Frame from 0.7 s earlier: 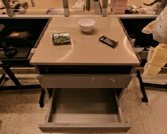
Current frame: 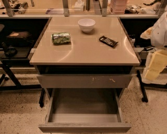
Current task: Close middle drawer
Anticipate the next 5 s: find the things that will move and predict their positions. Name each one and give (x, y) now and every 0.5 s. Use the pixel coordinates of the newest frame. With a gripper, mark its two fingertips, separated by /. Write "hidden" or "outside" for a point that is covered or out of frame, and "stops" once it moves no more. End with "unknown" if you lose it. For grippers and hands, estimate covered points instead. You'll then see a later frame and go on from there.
robot gripper: (141, 37)/(145, 82) (136, 62)/(139, 95) (131, 88)/(133, 109) (128, 107)/(129, 115) (127, 110)/(128, 112) (124, 119)/(124, 122) (122, 125)/(122, 128) (120, 130)/(120, 132) (117, 131)/(117, 133) (115, 131)/(116, 133) (115, 130)/(116, 133)

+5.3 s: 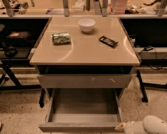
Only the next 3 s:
gray wooden drawer: (85, 110) (85, 105) (84, 102) (86, 100) (85, 99) (85, 96) (85, 92)
robot gripper: (115, 129)/(116, 133) (113, 122)/(114, 132) (107, 119)/(108, 127) (105, 114)/(105, 118) (105, 111)/(106, 122) (104, 104)/(106, 122) (103, 98)/(106, 122)

